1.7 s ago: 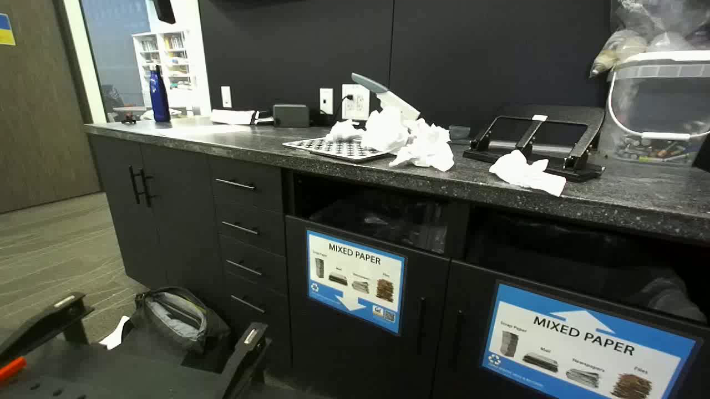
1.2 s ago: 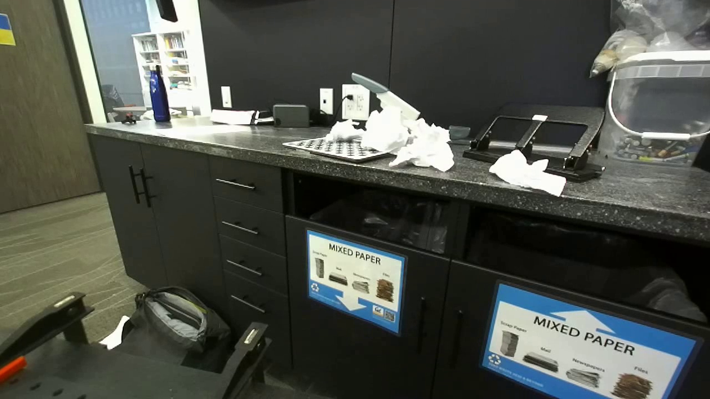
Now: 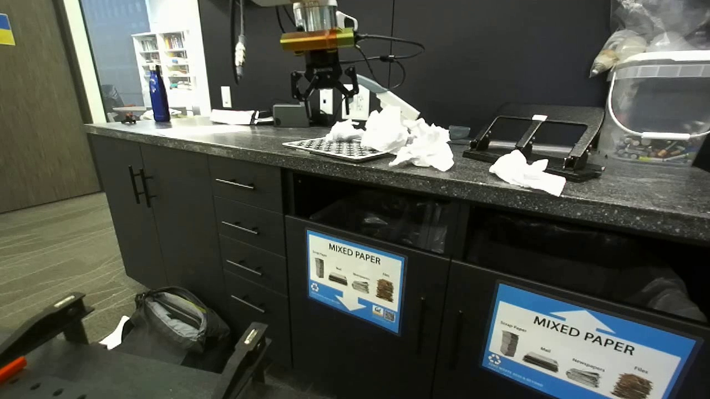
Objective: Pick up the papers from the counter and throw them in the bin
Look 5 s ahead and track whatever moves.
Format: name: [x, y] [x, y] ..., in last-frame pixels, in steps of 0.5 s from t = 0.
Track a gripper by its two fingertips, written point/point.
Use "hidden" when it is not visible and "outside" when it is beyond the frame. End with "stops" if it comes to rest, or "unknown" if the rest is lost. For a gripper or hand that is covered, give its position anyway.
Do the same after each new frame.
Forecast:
crumpled white paper: [345, 132] [345, 132] [345, 132] [345, 132] [348, 133] [348, 135] [326, 137] [287, 137] [264, 134] [260, 145] [269, 163]
gripper: [348, 113]/[312, 116] [357, 115]/[325, 116] [362, 120]/[333, 120] [363, 133]/[335, 132] [359, 140]/[343, 139] [354, 140]/[351, 139] [335, 140]/[333, 140] [287, 143]/[284, 143] [266, 135]/[263, 135] [262, 144]/[258, 144] [272, 166]/[268, 165]

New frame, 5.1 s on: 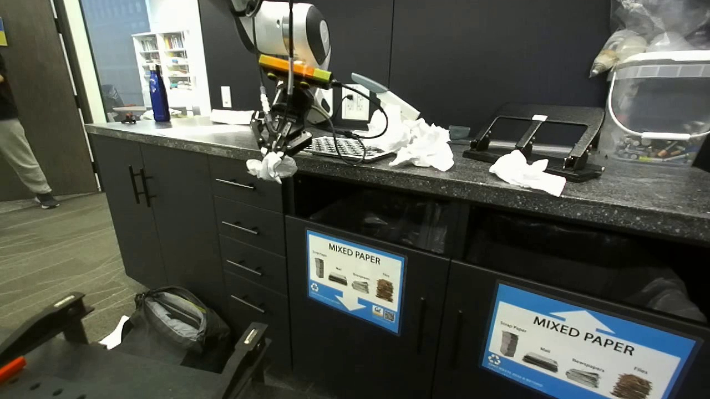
crumpled white paper: [272, 167] [260, 175] [251, 194] [259, 211] [294, 222] [317, 203] [336, 200] [364, 206] hidden hidden hidden
gripper: [272, 168]/[269, 168] [261, 178]/[257, 177] [248, 200]/[244, 199] [249, 226]/[246, 226] [284, 239]/[282, 238] [306, 216]/[304, 215] [328, 208]/[326, 206] [351, 204]/[344, 200] [357, 218]/[339, 207] [339, 208]/[314, 197] [316, 199]/[285, 189]

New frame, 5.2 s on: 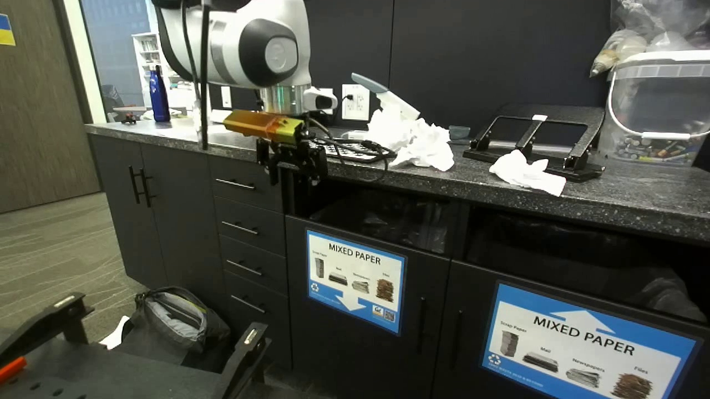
crumpled white paper: [386, 130] [386, 130] [386, 130] [387, 130] [387, 130] [388, 131] [389, 133] [382, 129] [369, 123] [357, 117] [284, 117]
gripper: [311, 192]/[277, 184] [350, 103]/[313, 107] [362, 97]/[332, 99] [374, 131]/[353, 129] [380, 130]/[361, 131] [386, 131]/[367, 134] [399, 127]/[379, 132] [404, 141]/[391, 143] [403, 143]/[400, 143] [367, 122]/[364, 122] [292, 118]/[290, 118]

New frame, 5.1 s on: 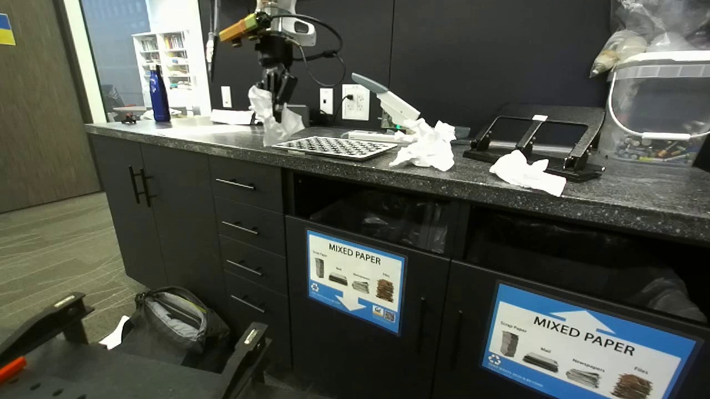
crumpled white paper: [274, 117] [246, 151] [273, 162] [304, 172] [325, 183] [321, 196] [317, 208] [324, 215] [343, 216] [357, 215] hidden
gripper: [280, 121]/[278, 122] [249, 157]/[246, 157] [284, 187]/[281, 187] [308, 199]/[305, 199] [333, 169]/[330, 169] [305, 214]/[303, 213] [310, 204]/[308, 203] [331, 216]/[329, 215] [353, 202]/[351, 201] [362, 212]/[360, 211] [368, 202]/[365, 201]

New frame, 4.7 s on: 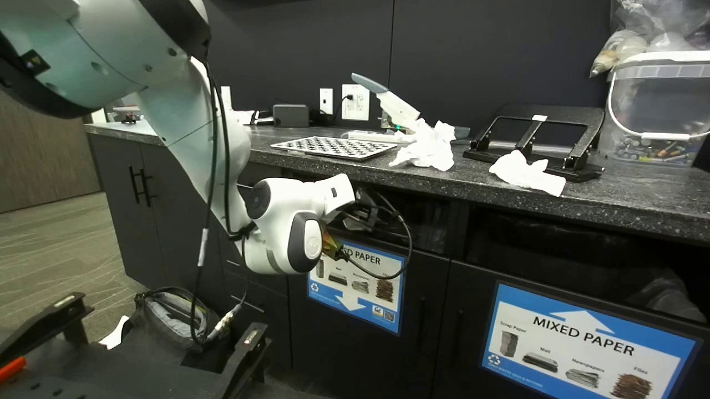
gripper: [366, 208]/[364, 207] [374, 203]/[367, 200] [377, 214]/[357, 204] [355, 214]/[332, 202] [333, 212]/[308, 204] [325, 230]/[296, 216] [345, 222]/[315, 210] [361, 137]/[333, 135] [373, 80]/[351, 76] [397, 94]/[377, 92] [422, 108]/[400, 106]

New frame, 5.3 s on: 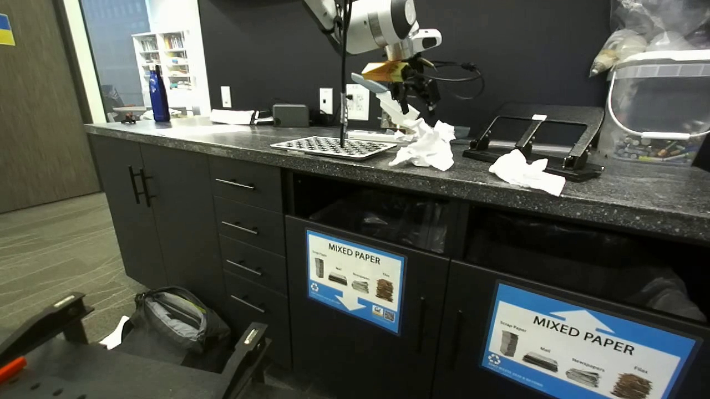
crumpled white paper: [433, 134] [433, 134] [437, 135] [442, 136] [439, 133] [406, 113] [348, 105] [311, 96] [304, 106] [293, 129] [282, 152]
gripper: [432, 117]/[408, 113] [431, 136]/[406, 130] [431, 143]/[407, 138] [426, 147]/[416, 145] [422, 146]/[420, 146] [394, 121]/[391, 120] [338, 110]/[336, 111] [291, 72]/[288, 74] [288, 88]/[285, 90] [283, 123]/[279, 124] [256, 128]/[252, 128]

